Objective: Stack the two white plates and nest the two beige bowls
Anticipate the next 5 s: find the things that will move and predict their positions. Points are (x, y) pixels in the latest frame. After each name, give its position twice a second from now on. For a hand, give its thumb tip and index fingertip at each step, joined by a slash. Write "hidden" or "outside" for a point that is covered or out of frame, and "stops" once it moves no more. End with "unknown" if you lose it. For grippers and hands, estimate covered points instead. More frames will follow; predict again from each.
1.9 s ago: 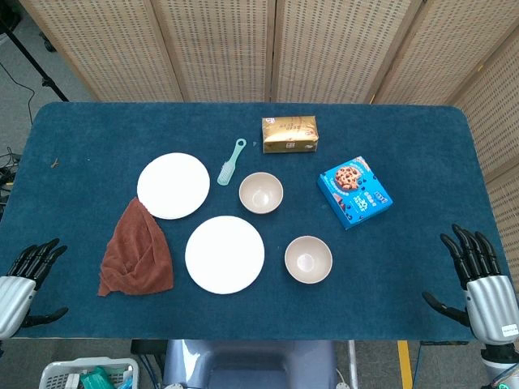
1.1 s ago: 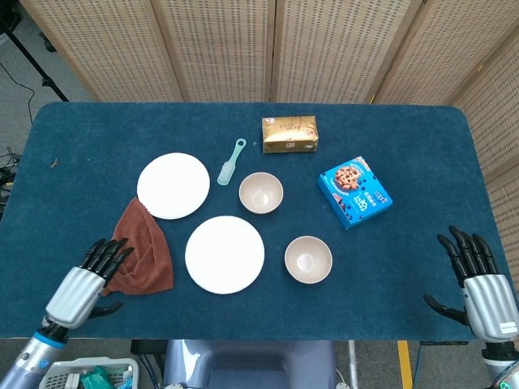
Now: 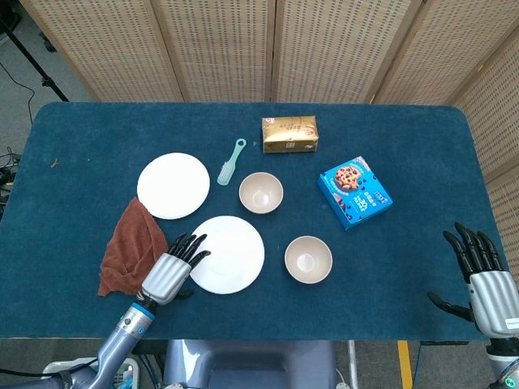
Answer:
white plate: (225, 254) (230, 250) (231, 250) (230, 240) (209, 223) (184, 195) (168, 169) (166, 177) (159, 189) (163, 192) (171, 186)
left robot hand: (194, 292)/(210, 253) (203, 276)/(213, 259) (206, 275)/(209, 272) (203, 257)/(206, 253) (186, 228)/(189, 224) (160, 194)/(164, 191) (146, 169)/(150, 165) (141, 178)/(145, 175) (130, 196)/(133, 193) (133, 205)/(136, 203) (143, 207)/(147, 189)
right robot hand: (428, 293)/(444, 232) (427, 293)/(442, 232) (428, 293)/(444, 232) (427, 293)/(442, 232) (424, 294)/(439, 233) (421, 295)/(433, 234) (418, 289)/(428, 229) (416, 289)/(427, 229) stops

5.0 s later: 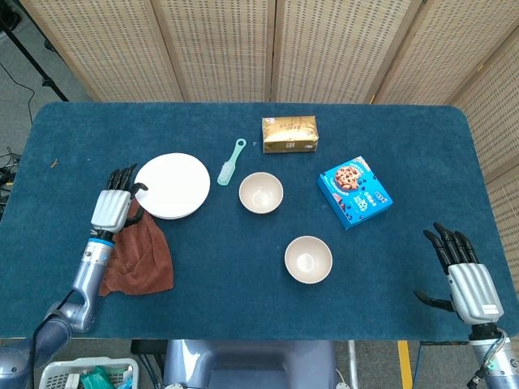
beige bowl: (261, 193) (261, 193) (261, 193) (261, 193) (261, 193) (261, 193) (261, 193) (261, 193) (255, 188) (261, 186) (283, 199)
left robot hand: (143, 207)/(147, 189) (132, 212)/(132, 170) (112, 222)/(107, 177) (68, 243)/(56, 193) (50, 257)/(32, 206) (44, 255)/(23, 204) (41, 254)/(18, 202) (43, 253)/(21, 201) (41, 252)/(19, 201) (45, 254)/(24, 203) (51, 256)/(31, 205)
right robot hand: (415, 292)/(424, 231) (412, 293)/(421, 233) (413, 291)/(420, 231) (401, 280)/(399, 221) (345, 259)/(325, 204) (304, 237)/(279, 190) (278, 219)/(255, 183) (271, 203)/(263, 186) (265, 199)/(260, 192) (272, 194)/(268, 189) (298, 210)/(294, 206)

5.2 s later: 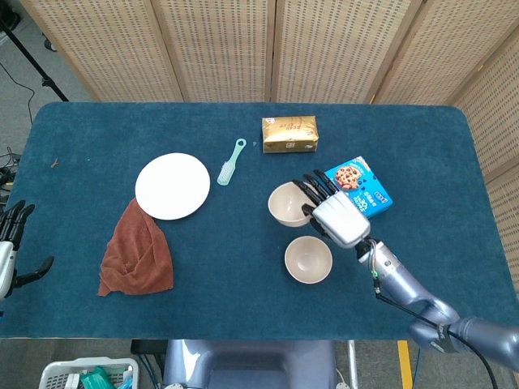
beige bowl: (292, 204) (307, 234) (304, 251) (302, 253) (310, 260) (308, 259) (308, 259) (308, 259) (308, 259) (307, 258) (306, 256)
right robot hand: (309, 216)/(305, 212) (327, 250)/(323, 246) (325, 266)/(321, 262) (322, 268)/(316, 262) (318, 278)/(297, 257) (311, 288)/(288, 269) (302, 290)/(278, 277) (302, 291)/(280, 282) (301, 290)/(283, 287) stops

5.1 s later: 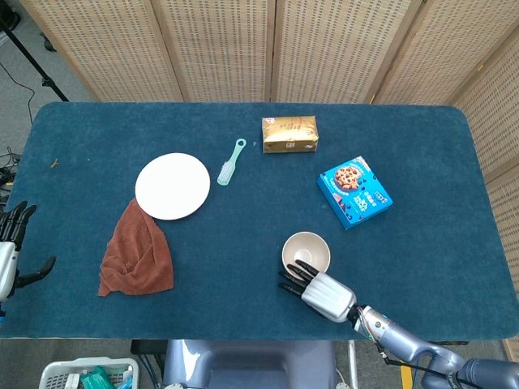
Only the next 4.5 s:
left robot hand: (54, 258)/(36, 206) (54, 258)/(36, 206) (55, 258)/(37, 206) (57, 261)/(39, 208) (54, 260)/(36, 208) (54, 259)/(34, 207) (53, 259)/(34, 207) (53, 259)/(33, 207) (53, 261)/(33, 209) (49, 270)/(29, 219)
right robot hand: (298, 288)/(279, 284) (299, 289)/(274, 279) (305, 282)/(276, 260) (308, 272)/(281, 245) (302, 269)/(275, 243) (299, 271)/(273, 247) (299, 271)/(274, 248) (295, 271)/(268, 248) (307, 259)/(281, 232) (361, 263)/(350, 218)

